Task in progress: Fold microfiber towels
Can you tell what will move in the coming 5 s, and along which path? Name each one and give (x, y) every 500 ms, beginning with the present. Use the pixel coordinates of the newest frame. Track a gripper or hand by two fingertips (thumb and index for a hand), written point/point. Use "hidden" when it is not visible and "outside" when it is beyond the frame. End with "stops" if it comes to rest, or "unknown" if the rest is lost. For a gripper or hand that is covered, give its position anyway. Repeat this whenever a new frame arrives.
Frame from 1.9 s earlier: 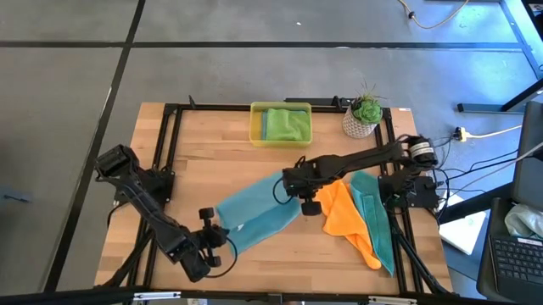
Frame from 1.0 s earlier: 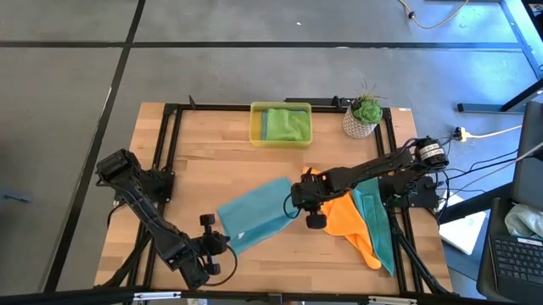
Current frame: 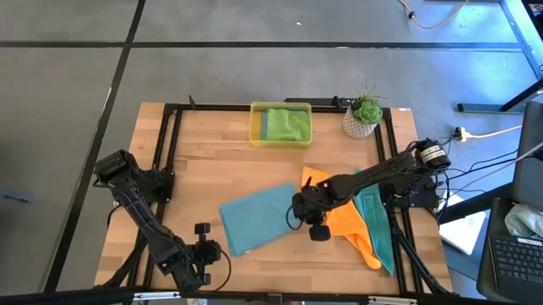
light blue microfiber towel: (262, 219) (262, 219) (262, 219) (261, 219) (260, 220) (258, 222) (254, 226) (248, 226) stops
robot's left gripper: (220, 251)/(220, 251) (235, 257)/(235, 261) (241, 248)/(239, 257) (238, 250)/(237, 251) (231, 254)/(231, 254) (227, 255)/(227, 255) (219, 259)/(219, 259) (213, 251)/(213, 254) (195, 242)/(195, 245) (206, 245)/(205, 248) (210, 221)/(208, 227)
robot's right gripper: (305, 223)/(305, 222) (311, 226)/(310, 220) (307, 218)/(307, 211) (306, 215)/(306, 208) (303, 212)/(303, 205) (306, 212)/(306, 205) (304, 212)/(304, 205) (283, 219)/(283, 212) (278, 229)/(278, 222) (273, 246)/(272, 238) (274, 240)/(274, 232)

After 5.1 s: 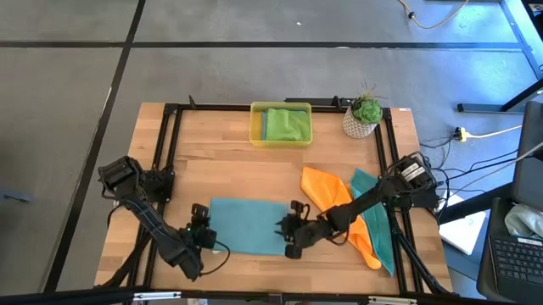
light blue microfiber towel: (246, 226) (246, 226) (248, 221) (251, 214) (252, 213) (252, 213) (250, 217) (245, 225) stops
robot's left gripper: (210, 218)/(208, 223) (222, 220)/(221, 226) (220, 227)/(220, 233) (229, 243)/(229, 250) (223, 231)/(223, 237) (217, 218)/(217, 225) (211, 226)/(211, 232) (212, 252)/(211, 259) (217, 258)/(216, 265) (206, 248)/(204, 253) (205, 248)/(203, 253)
robot's right gripper: (275, 233)/(276, 226) (274, 223)/(274, 221) (273, 205)/(273, 205) (265, 187)/(266, 187) (258, 214)/(257, 204) (249, 248)/(247, 237) (245, 261)/(240, 251) (256, 272)/(251, 262) (260, 279)/(255, 270) (257, 274)/(253, 268) (254, 265)/(250, 257)

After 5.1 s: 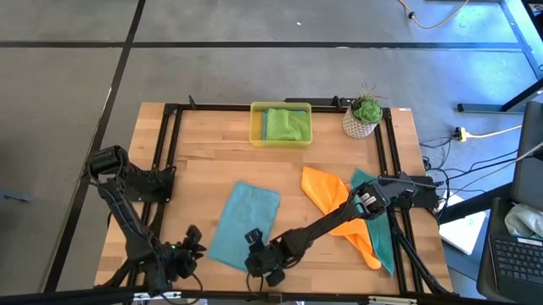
robot's left gripper: (206, 250)/(203, 254) (215, 252)/(208, 257) (217, 249)/(210, 252) (219, 255)/(212, 257) (223, 255)/(217, 257) (227, 256)/(227, 256) (236, 255)/(236, 255) (243, 242)/(243, 242) (243, 238)/(243, 238) (232, 251)/(232, 251) (224, 235)/(224, 235)
robot's right gripper: (256, 264)/(252, 256) (261, 273)/(256, 264) (261, 274)/(257, 266) (263, 274)/(259, 266) (265, 277)/(260, 268) (267, 274)/(263, 266) (262, 281)/(260, 272) (265, 278)/(264, 267) (266, 274)/(266, 258) (278, 253)/(277, 252) (273, 228)/(273, 227)

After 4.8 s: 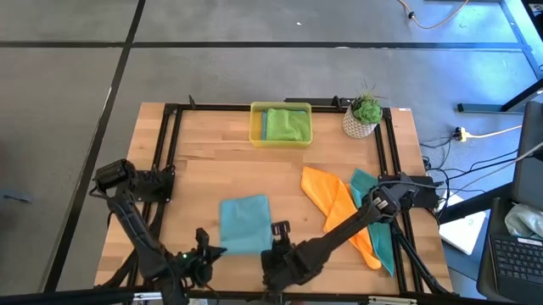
light blue microfiber towel: (245, 226) (244, 219) (246, 213) (248, 207) (249, 203) (251, 201) (251, 200) (251, 199) (250, 199) (250, 199) (248, 194)
robot's left gripper: (227, 250)/(227, 250) (221, 222)/(221, 222) (220, 207)/(221, 208) (223, 200)/(223, 200) (219, 195)/(220, 197) (230, 221)/(231, 224) (228, 223)/(229, 226) (221, 221)/(222, 223) (230, 229)/(230, 233) stops
robot's right gripper: (274, 245)/(274, 245) (268, 212)/(268, 211) (267, 198)/(267, 198) (266, 192)/(266, 190) (272, 189)/(272, 187) (268, 183)/(268, 179) (257, 186)/(258, 176) (247, 195)/(246, 186) (255, 229)/(252, 219) (257, 219)/(254, 204) (251, 212)/(251, 205)

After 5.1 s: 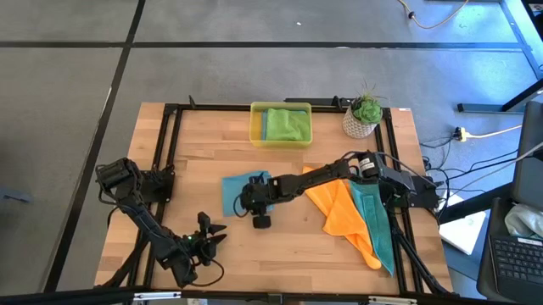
light blue microfiber towel: (247, 193) (249, 181) (265, 145) (275, 121) (276, 117) (275, 118) (276, 121) (277, 122) stops
human hand: outside outside outside (294, 303)/(299, 297) (290, 303)/(296, 294) (287, 303)/(292, 290) (289, 303)/(294, 292) (301, 303)/(306, 296) (309, 303)/(315, 298) (309, 303)/(316, 295) (305, 303)/(310, 290)
robot's left gripper: (226, 227)/(226, 235) (225, 229)/(225, 236) (225, 229)/(225, 236) (225, 229)/(225, 236) (224, 230)/(224, 238) (225, 229)/(225, 236) (234, 209)/(237, 216) (234, 170)/(239, 176) (254, 171)/(256, 179) (244, 155)/(245, 162) (243, 151)/(245, 159)
robot's right gripper: (251, 207)/(250, 201) (249, 185)/(249, 184) (263, 129)/(263, 128) (278, 96)/(279, 95) (285, 118)/(285, 117) (273, 101)/(273, 101) (269, 123)/(269, 119) (277, 123)/(278, 110) (289, 132)/(290, 120) (287, 127)/(289, 117) (290, 138)/(291, 128)

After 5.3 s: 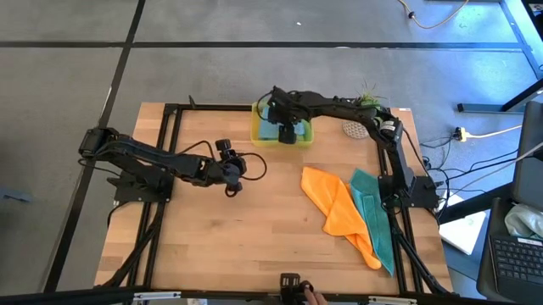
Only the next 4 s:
human hand: (302, 302)/(306, 287) (303, 296)/(306, 278) (296, 296)/(300, 278) outside outside outside outside outside outside
robot's left gripper: (243, 154)/(245, 161) (239, 154)/(241, 162) (239, 155)/(241, 163) (231, 163)/(233, 171) (227, 177)/(229, 185) (248, 189)/(249, 198) (256, 180)/(256, 189) (258, 172)/(258, 181) (261, 190)/(261, 199)
robot's right gripper: (281, 128)/(282, 118) (280, 125)/(282, 116) (271, 110)/(274, 100) (272, 138)/(273, 131) (290, 170)/(291, 168) (287, 201)/(287, 198) (285, 183)/(286, 180) (296, 167)/(298, 165) (305, 204)/(306, 201)

